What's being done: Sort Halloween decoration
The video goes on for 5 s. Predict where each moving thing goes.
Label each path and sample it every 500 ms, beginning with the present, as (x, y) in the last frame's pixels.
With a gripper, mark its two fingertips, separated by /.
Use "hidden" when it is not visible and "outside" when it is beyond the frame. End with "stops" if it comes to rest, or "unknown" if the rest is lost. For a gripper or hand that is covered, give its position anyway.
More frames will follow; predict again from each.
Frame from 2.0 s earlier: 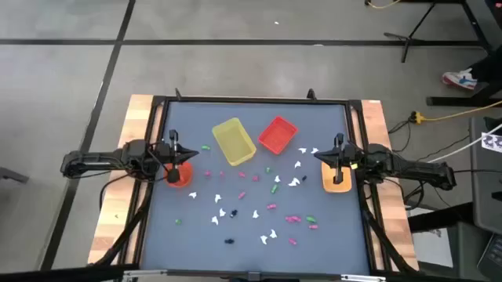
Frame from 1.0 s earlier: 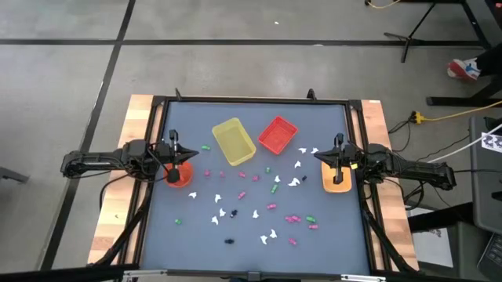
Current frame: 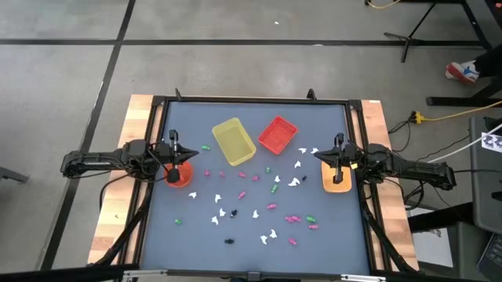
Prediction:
robot's right gripper: (314, 155)/(314, 155) (318, 153)/(318, 147) (322, 154)/(321, 143) (307, 167)/(306, 157) (302, 179)/(299, 169) (304, 182)/(301, 173) (306, 181)/(303, 172) (306, 181)/(303, 172) (305, 180)/(303, 174) stops

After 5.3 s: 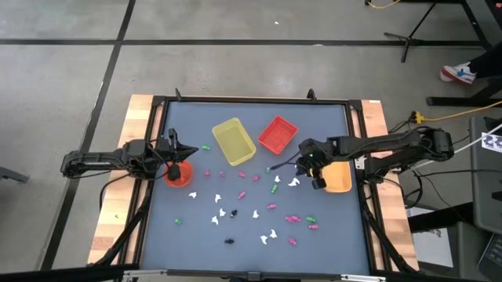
small black toy: (297, 174) (312, 169) (324, 167) stops
robot's right gripper: (299, 174)/(298, 173) (319, 173)/(319, 171) (335, 169)/(334, 167) (336, 169)/(336, 167) (337, 169)/(336, 163) (336, 166)/(335, 157) (307, 160)/(307, 150) (306, 152)/(307, 144) stops

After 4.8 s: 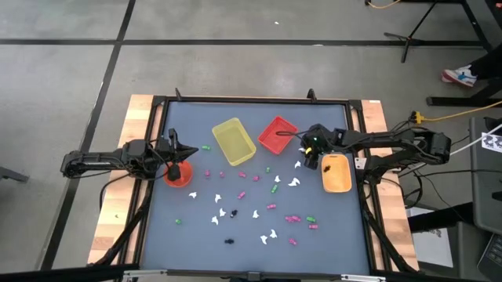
white ghost figure: (302, 150) (302, 150) (302, 150) (301, 151) (300, 151) (303, 147) (295, 140) (282, 133) (279, 132) (281, 143) (281, 143)
robot's right gripper: (302, 152)/(304, 145) (302, 154)/(304, 147) (302, 155)/(304, 147) (302, 154)/(304, 149) (302, 154)/(303, 151) (306, 151)/(307, 148) (290, 135)/(291, 131) (281, 134)/(282, 130) (281, 134)/(282, 130) (280, 137)/(283, 126) (280, 137)/(283, 126)

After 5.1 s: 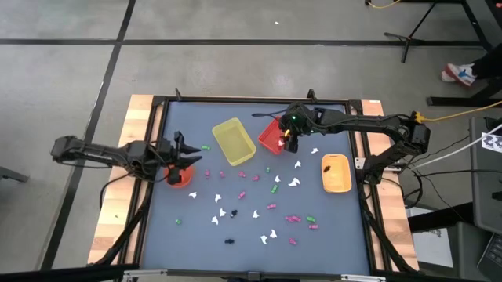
robot's left gripper: (202, 152)/(202, 158) (219, 162)/(218, 168) (234, 186)/(235, 193) (227, 199)/(228, 205) (218, 199)/(221, 204) (220, 195)/(223, 199) (221, 191)/(224, 196) stops

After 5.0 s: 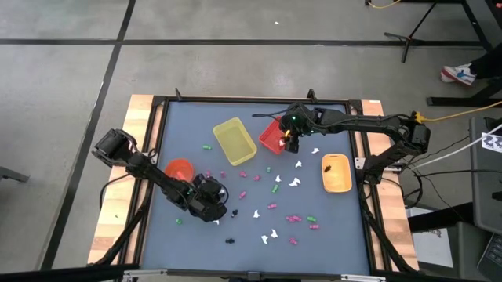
white ghost figure: (217, 198) (217, 198) hidden hidden hidden (261, 144) (275, 134) (275, 139) (274, 145) hidden (274, 145)
robot's left gripper: (223, 194)/(224, 195) (224, 194)/(225, 196) (224, 195)/(225, 196) (232, 193)/(232, 194) (252, 173)/(252, 174) (260, 139)/(261, 140) (279, 134)/(280, 136) (278, 135)/(280, 138) (277, 133)/(281, 139) (278, 135)/(282, 141) (280, 137)/(284, 144)
robot's right gripper: (281, 138)/(284, 127) (281, 138)/(284, 127) (281, 138)/(284, 127) (281, 137)/(283, 126) (281, 130)/(284, 118) (286, 125)/(289, 112) (293, 124)/(295, 112) (297, 129)/(299, 117) (300, 142)/(300, 129) (308, 153)/(306, 139) (304, 165)/(302, 152)

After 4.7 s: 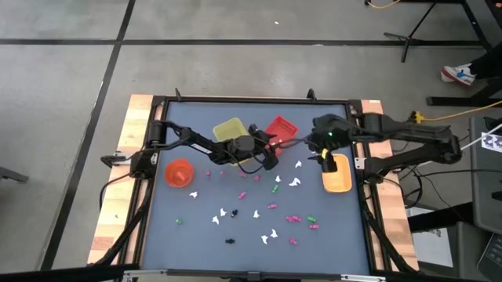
robot's left gripper: (278, 137)/(282, 143) (278, 139)/(281, 147) (261, 147)/(263, 155) (255, 155)/(257, 164) (254, 155)/(256, 164) stops
robot's right gripper: (308, 159)/(305, 145) (300, 167)/(299, 155) (299, 170)/(299, 158) (299, 167)/(299, 155) (298, 170)/(299, 159) (299, 169)/(299, 159) (299, 167)/(299, 162) stops

